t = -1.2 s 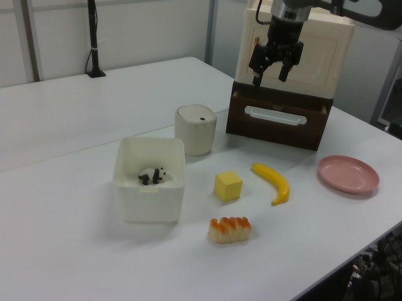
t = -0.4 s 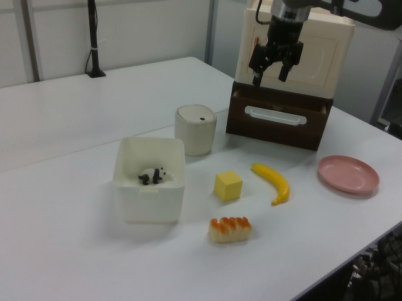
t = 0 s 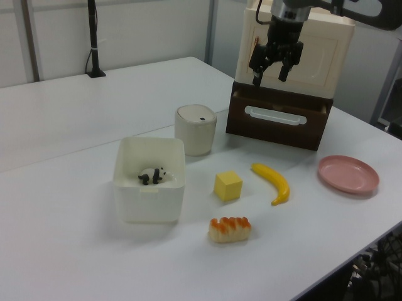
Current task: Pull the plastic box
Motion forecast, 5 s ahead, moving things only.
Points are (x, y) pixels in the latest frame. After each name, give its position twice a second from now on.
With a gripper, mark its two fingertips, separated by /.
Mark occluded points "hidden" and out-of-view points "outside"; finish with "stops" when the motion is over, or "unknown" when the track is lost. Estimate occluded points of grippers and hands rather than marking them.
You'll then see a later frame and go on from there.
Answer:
white plastic box: (150, 179) (150, 179) (150, 179) (150, 179) (150, 179) (150, 179) (150, 179) (151, 180) (163, 179) (178, 178) (192, 178)
toy panda: (152, 176) (152, 176) (152, 176) (152, 176) (152, 176) (152, 176) (152, 176) (152, 176) (161, 176) (175, 174) (187, 174)
gripper: (281, 81)/(257, 85) (275, 79)/(257, 86) (236, 88)/(231, 103) (199, 106)/(197, 123) (171, 134)/(169, 152) (171, 140)/(170, 159) (175, 150)/(175, 169) (179, 154)/(181, 173) (189, 155)/(191, 175) (204, 155)/(206, 174) (216, 154)/(220, 174)

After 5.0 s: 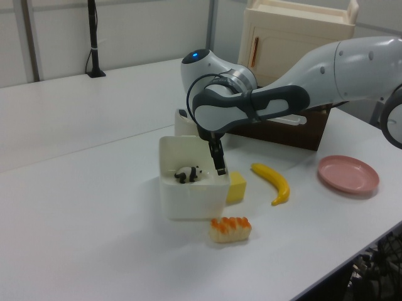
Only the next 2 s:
gripper: (218, 154)/(221, 173) (223, 152)/(227, 171) (223, 134)/(218, 155) (254, 103)/(233, 115) (274, 98)/(248, 107)

